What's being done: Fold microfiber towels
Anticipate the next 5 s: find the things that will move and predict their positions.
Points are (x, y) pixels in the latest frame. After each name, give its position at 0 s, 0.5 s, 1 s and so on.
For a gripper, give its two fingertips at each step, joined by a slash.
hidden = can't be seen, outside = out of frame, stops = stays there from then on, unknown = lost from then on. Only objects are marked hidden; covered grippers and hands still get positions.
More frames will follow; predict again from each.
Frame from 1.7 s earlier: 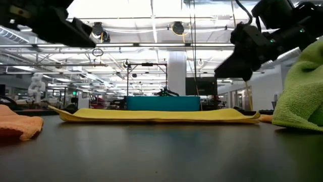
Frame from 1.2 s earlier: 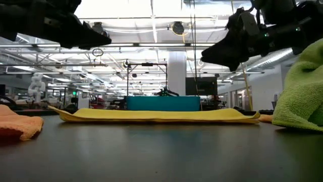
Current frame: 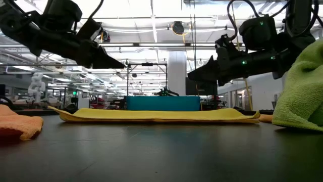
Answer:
left gripper: (125, 66)/(123, 67) (114, 69)/(112, 70) (106, 71)/(104, 72) (106, 73)/(104, 74) (103, 85)/(101, 85) (102, 98)/(101, 98) (109, 90)/(107, 91) (116, 85)/(114, 86) (129, 80)/(127, 81) (143, 77)/(140, 78) (165, 76)/(161, 77)
right gripper: (188, 75)/(189, 78) (189, 81)/(191, 83) (191, 86)/(193, 88) (190, 88)/(192, 89) (190, 90)/(192, 92) (191, 92)/(194, 94) (207, 102)/(209, 103) (215, 106)/(217, 108) (223, 111)/(224, 111) (210, 100)/(209, 98) (198, 86)/(198, 86)

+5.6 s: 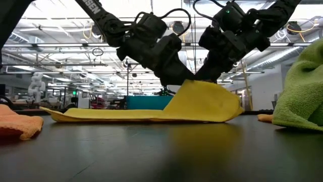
yellow microfiber towel: (164, 110) (164, 110) (164, 110) (166, 108) (168, 106) (168, 106) (168, 106) (168, 106) (168, 105) (167, 103) (167, 103)
left gripper: (194, 77)/(187, 84) (195, 79)/(188, 85) (193, 83)/(188, 84) (193, 80)/(187, 82) (193, 73)/(186, 78) (195, 66)/(189, 75) (195, 67)/(190, 75) (195, 72)/(191, 75) (195, 75)/(193, 76) (195, 71)/(193, 71) (193, 71)/(191, 71)
right gripper: (193, 79)/(195, 81) (193, 81)/(195, 82) (193, 81)/(195, 82) (194, 74)/(196, 75) (195, 70)/(197, 71) (195, 69)/(197, 71) (195, 70)/(196, 71) (195, 69)/(196, 71) (199, 72)/(203, 74) (209, 78)/(219, 85) (212, 80)/(223, 88)

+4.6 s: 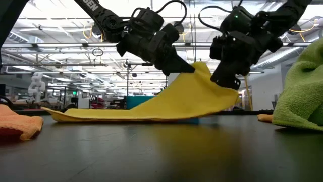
yellow microfiber towel: (167, 103) (167, 103) (167, 103) (167, 102) (169, 97) (172, 90) (176, 83) (169, 70) (158, 55) (144, 76) (144, 93)
left gripper: (195, 70)/(193, 70) (192, 72)/(190, 71) (190, 72)/(189, 71) (191, 69)/(190, 69) (190, 62)/(188, 62) (184, 51)/(183, 50) (179, 40)/(177, 39) outside outside (156, 0)/(153, 1) (142, 52)/(140, 52)
right gripper: (211, 79)/(222, 87) (213, 80)/(223, 89) (215, 87)/(224, 92) (218, 94)/(223, 94) (217, 85)/(221, 84) (216, 68)/(220, 68) (216, 52)/(219, 52) outside outside (209, 8)/(212, 9) (182, 54)/(185, 54)

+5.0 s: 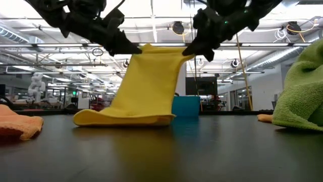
yellow microfiber towel: (144, 93) (141, 95) (139, 98) (135, 100) (135, 102) (138, 103) stops
left gripper: (142, 52)/(140, 52) (132, 61)/(130, 61) (122, 71)/(120, 71) (113, 79)/(112, 79) (108, 89)/(106, 88) (108, 94)/(110, 92) (114, 79)/(115, 87) (120, 73)/(117, 85) (124, 79)/(117, 87) (127, 82)/(121, 87) (131, 81)/(127, 83)
right gripper: (182, 54)/(185, 54) (174, 62)/(177, 62) (166, 71)/(169, 71) (165, 77)/(168, 77) (167, 84)/(170, 83) (171, 85)/(174, 85) stops

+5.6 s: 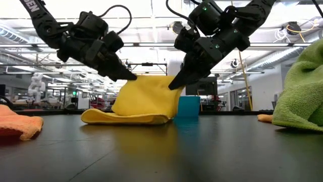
yellow microfiber towel: (140, 103) (141, 97) (141, 94) (143, 94) (140, 96) (133, 104) (125, 113) (123, 114) stops
left gripper: (137, 78)/(135, 78) (136, 68)/(135, 67) (138, 57)/(136, 57) (133, 63)/(132, 63) (122, 71)/(121, 70) (104, 79)/(107, 78) (91, 84)/(99, 86) (97, 53)/(99, 52) (98, 55)/(96, 56) (101, 69)/(99, 70) (106, 73)/(104, 74)
right gripper: (169, 88)/(172, 87) (168, 73)/(171, 73) (169, 68)/(171, 68) (169, 64)/(171, 64) (165, 71)/(167, 71) (160, 88)/(162, 88) (163, 96)/(163, 93) (161, 80)/(163, 80) (165, 84)/(167, 88) (167, 85)/(169, 93) (166, 86)/(169, 95)

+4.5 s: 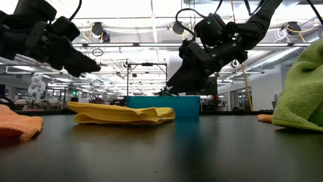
yellow microfiber towel: (123, 114) (123, 114) (123, 114) (123, 114) (122, 114) (123, 115) (123, 114) (124, 113) (125, 111) (127, 110) (128, 109)
left gripper: (100, 68)/(98, 69) (106, 73)/(104, 74) (107, 70)/(105, 72) (107, 70)/(105, 71) (108, 67)/(106, 68) (108, 65)/(106, 66) (121, 71)/(119, 72) (135, 80)/(132, 80) (140, 88)/(134, 88) (144, 97)/(136, 96) (147, 99)/(139, 94)
right gripper: (167, 85)/(169, 93) (166, 85)/(169, 95) (164, 95)/(168, 104) (160, 105)/(167, 113) (158, 109)/(166, 117) (160, 111)/(166, 116) (162, 110)/(165, 113) (161, 105)/(163, 107) (158, 99)/(161, 101) (156, 94)/(158, 94) (155, 92)/(157, 92)

